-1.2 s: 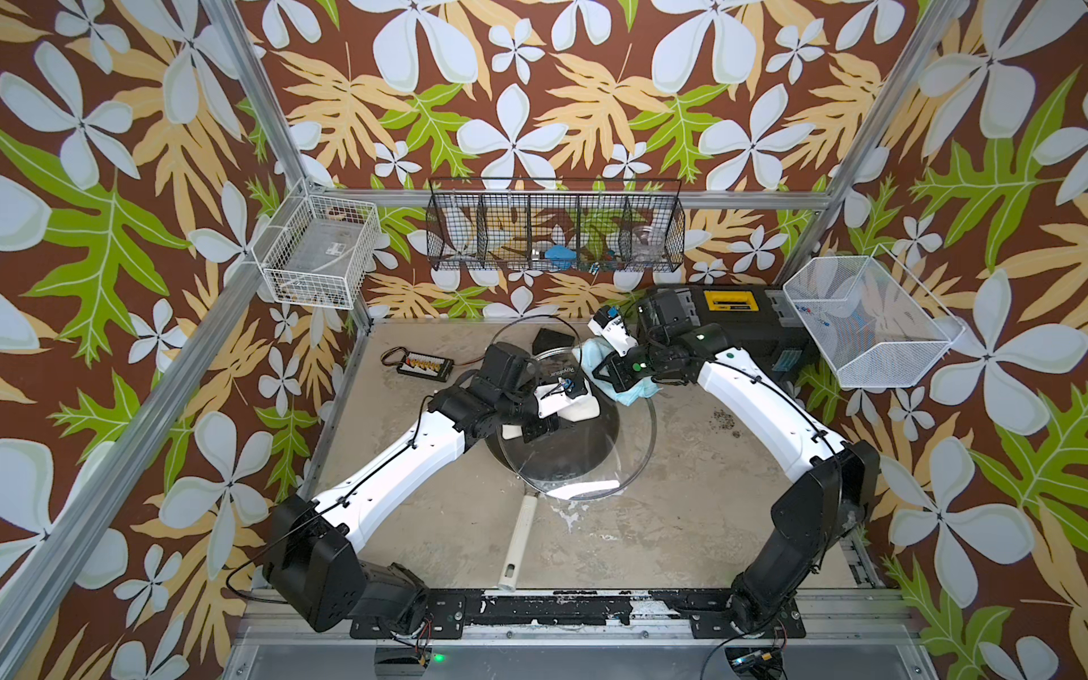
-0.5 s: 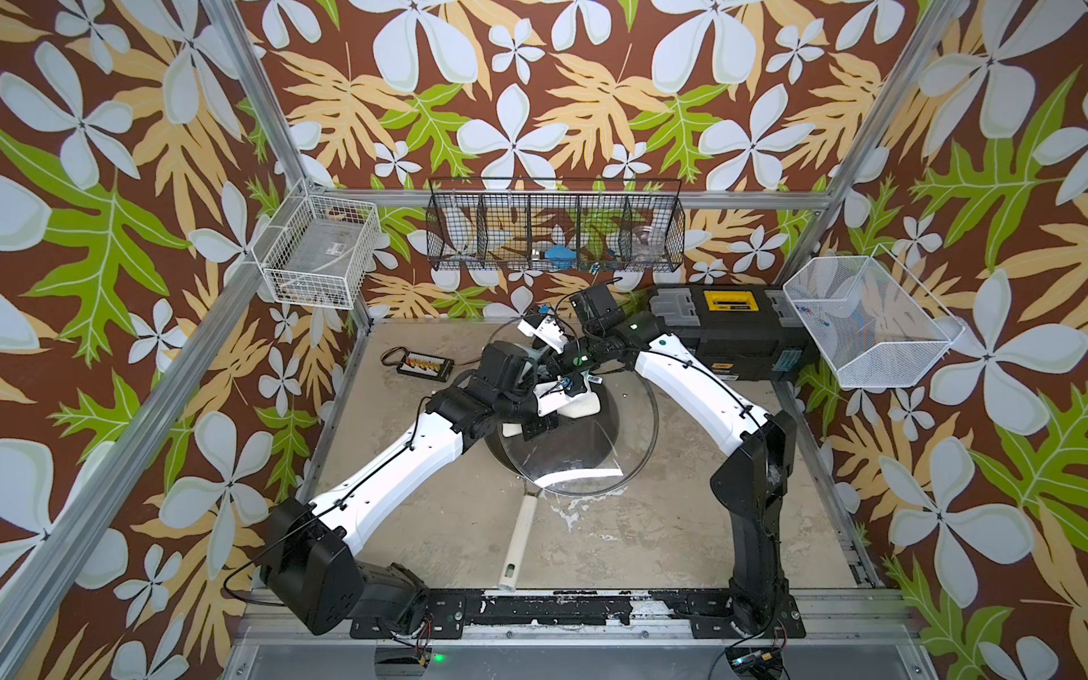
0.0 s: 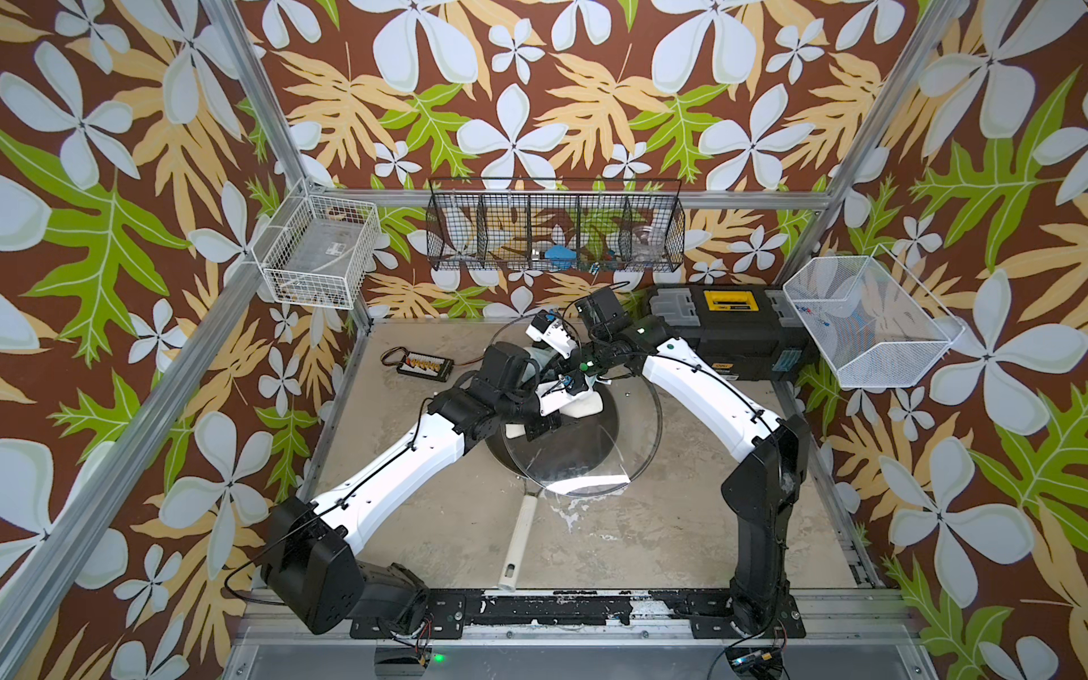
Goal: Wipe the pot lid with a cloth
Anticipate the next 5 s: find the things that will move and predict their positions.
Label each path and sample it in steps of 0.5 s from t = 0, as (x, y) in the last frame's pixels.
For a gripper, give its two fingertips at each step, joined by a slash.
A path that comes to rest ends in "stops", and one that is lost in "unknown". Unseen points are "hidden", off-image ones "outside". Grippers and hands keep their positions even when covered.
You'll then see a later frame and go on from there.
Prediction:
glass pot lid: (583, 422) (572, 412) (558, 399) (555, 387) (552, 381) (547, 384) (545, 397) (546, 406) stops
light blue cloth: (561, 362) (603, 367) (620, 394) (602, 420) (596, 432) (632, 422) (669, 429) (681, 439) (688, 443) (686, 452) (685, 457)
robot's left gripper: (572, 400)/(578, 420) (562, 394)/(570, 413) (549, 382)/(562, 399) (542, 373)/(556, 387) (540, 361)/(557, 373) (526, 373)/(544, 379) (526, 390)/(545, 394) (527, 394)/(545, 398) stops
robot's right gripper: (536, 384)/(537, 383) (583, 372)/(584, 371) (603, 401)/(604, 400) (586, 433)/(587, 432) (573, 440)/(574, 439) (623, 418)/(624, 417) (674, 424)/(676, 423) (679, 429)/(681, 428) (688, 432)/(690, 432) (684, 441)/(686, 441) (680, 446)/(682, 446)

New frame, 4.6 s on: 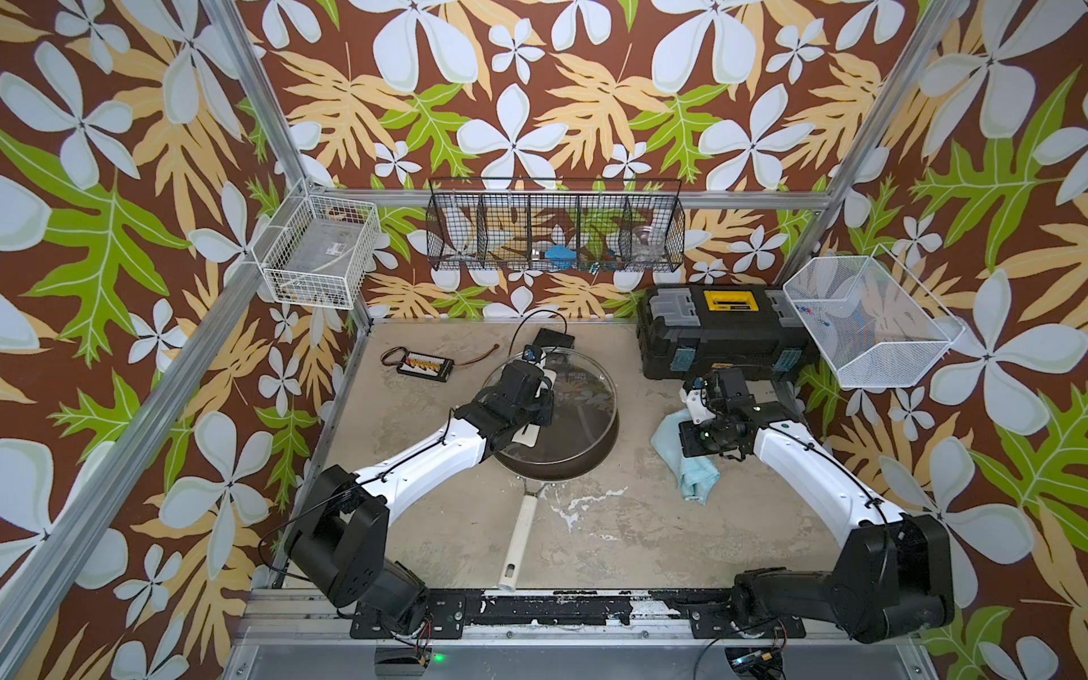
robot's left gripper: (534, 393)/(552, 397) (535, 397)/(553, 401) (538, 400)/(556, 404) (539, 403)/(557, 408) (541, 408)/(559, 413) (542, 409)/(560, 414) (541, 407)/(559, 412) (538, 408)/(558, 413) (525, 387)/(568, 399) (468, 376)/(512, 380) (420, 393)/(462, 388)
robot's right gripper: (683, 443)/(685, 442) (680, 446)/(682, 446) (676, 453)/(679, 453) (669, 459)/(684, 457) (662, 452)/(699, 448) (666, 445)/(706, 440) (666, 442)/(706, 437) (666, 441)/(707, 437) (668, 439)/(708, 434) (671, 419)/(712, 417) (699, 410)/(742, 415)

